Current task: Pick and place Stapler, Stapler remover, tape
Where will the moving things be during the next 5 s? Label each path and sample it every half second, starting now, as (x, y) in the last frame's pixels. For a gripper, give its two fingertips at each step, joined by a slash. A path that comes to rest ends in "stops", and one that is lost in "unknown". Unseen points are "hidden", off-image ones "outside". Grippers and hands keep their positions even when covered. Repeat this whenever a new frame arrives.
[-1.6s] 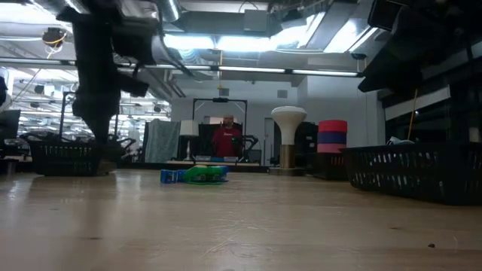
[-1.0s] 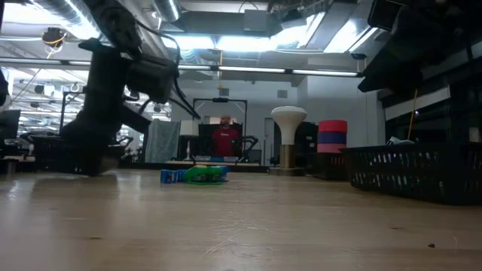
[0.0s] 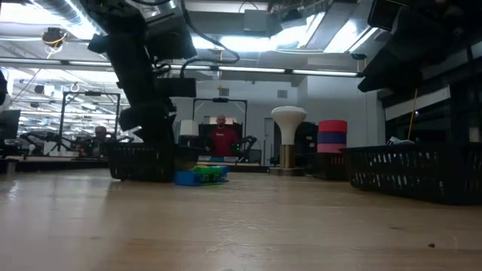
black plastic basket: (153, 162) (157, 162) (161, 162) (165, 163) (165, 163) (170, 163) (181, 162) (193, 162) (203, 162) (203, 162) (209, 162)
robot's left gripper: (175, 155)/(173, 161) (209, 136)/(211, 142) (224, 96)/(224, 95) (190, 61)/(172, 48) (150, 51)/(122, 23) (115, 149)/(110, 155) (154, 155)/(157, 165) (190, 145)/(192, 146) (230, 113)/(239, 109) (231, 129)/(241, 127) (213, 165)/(223, 167)
robot's right gripper: (365, 64)/(360, 78) (363, 63)/(358, 77) (363, 63)/(358, 76) (363, 60)/(358, 74) (363, 60)/(358, 74) (363, 60)/(358, 74) (362, 59)/(357, 73) (362, 58)/(355, 71) stops

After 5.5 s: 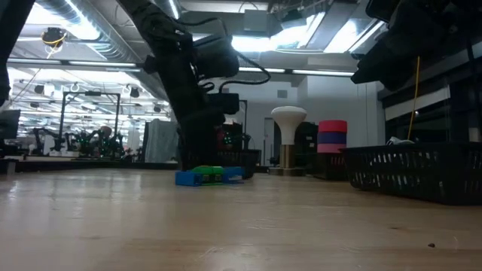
black plastic basket: (219, 163) (212, 164) (205, 153) (196, 115) (207, 142) (215, 164) (215, 165) (216, 165) (219, 165) (225, 165) (225, 165)
yellow stapler: hidden (174, 174) (141, 176) (122, 176) stops
blue stapler: (188, 178) (165, 180) (120, 182) (103, 183) stops
blue stapler: (231, 175) (240, 179) (240, 184) stops
green stapler: (211, 175) (211, 179) (179, 185) (162, 186) stops
green stapler: (202, 175) (185, 177) (147, 181) (137, 182) stops
robot's left gripper: (216, 172)/(216, 172) (192, 181)/(192, 181) (161, 174)/(160, 174) (171, 135)/(171, 135) (184, 173)/(184, 173) (190, 176)/(188, 176) (191, 175)/(190, 176) (194, 173)/(190, 176) (197, 172)/(188, 177) (214, 147)/(205, 153) (172, 118)/(161, 121)
robot's right gripper: (359, 56)/(353, 69) (359, 56)/(353, 69) (360, 56)/(353, 69) (379, 38)/(366, 52) (432, 20)/(408, 39) (434, 34)/(409, 45) (413, 38)/(397, 45) (389, 54)/(379, 58) stops

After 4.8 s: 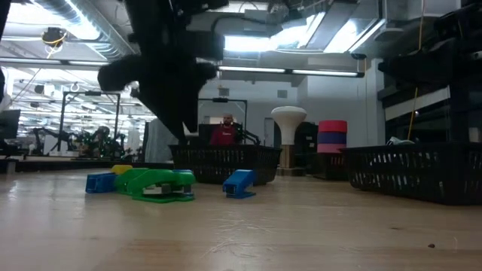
yellow stapler: (122, 176) (122, 176) (123, 176) (127, 177) (144, 167) (181, 141) (217, 116) (222, 119) (217, 135) (217, 146) (218, 157)
robot's left gripper: (192, 132)/(181, 137) (132, 128)/(112, 132) (131, 166)/(110, 175) (140, 173)/(122, 178) (140, 179)/(130, 182) (160, 165)/(152, 168) (231, 103)/(232, 102) (221, 130)/(224, 128) (213, 136)/(216, 135) (208, 142)/(211, 141) (216, 150)/(220, 149)

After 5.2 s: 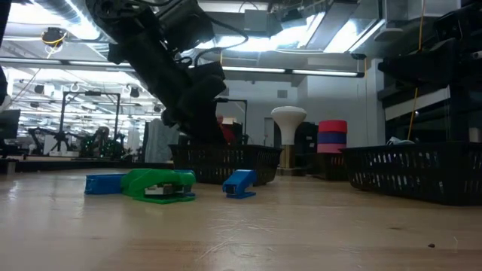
blue stapler: (106, 184) (106, 184) (106, 184) (106, 184) (106, 184) (106, 184) (110, 180) (120, 172) (134, 181) stops
green stapler: (143, 183) (143, 183) (143, 183) (143, 183) (143, 183) (143, 183) (157, 184) (191, 187) stops
robot's left gripper: (219, 147)/(224, 147) (226, 135)/(231, 134) (234, 86)/(235, 82) (224, 73)/(222, 66) (210, 77)/(204, 68) (123, 125)/(110, 118) (113, 155)/(112, 152) (106, 186)/(102, 187) (101, 188)/(91, 190) (111, 178)/(99, 177) (137, 191)/(134, 193)

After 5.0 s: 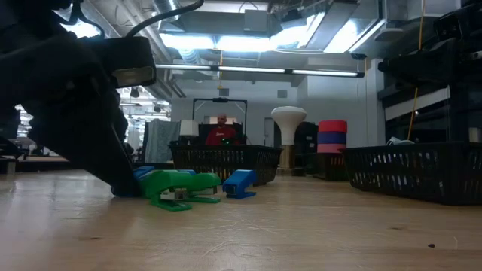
blue stapler: (135, 182) (141, 181) (141, 181) (173, 149) (223, 115) (233, 122) (218, 142) hidden hidden hidden hidden
robot's left gripper: (137, 191)/(134, 193) (135, 192)/(133, 195) (135, 188)/(133, 190) (162, 158)/(161, 159) (219, 113)/(220, 113) (224, 126)/(225, 127) (209, 143)/(211, 144) (208, 143)/(212, 145) (214, 139)/(218, 139) (226, 125)/(230, 123) (229, 117)/(232, 113)

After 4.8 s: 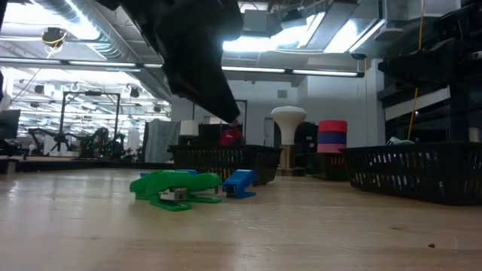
blue stapler: (157, 181) (157, 181) (157, 181) hidden hidden hidden hidden hidden hidden (248, 105) (215, 135)
robot's left gripper: (232, 119)/(235, 116) (218, 112)/(217, 106) (180, 119)/(175, 122) (157, 168)/(150, 172) (173, 166)/(164, 173) (177, 167)/(165, 175) (181, 180)/(173, 188) (184, 176)/(182, 179) (236, 122)/(236, 122) (261, 101)/(263, 102) (219, 134)/(222, 135)

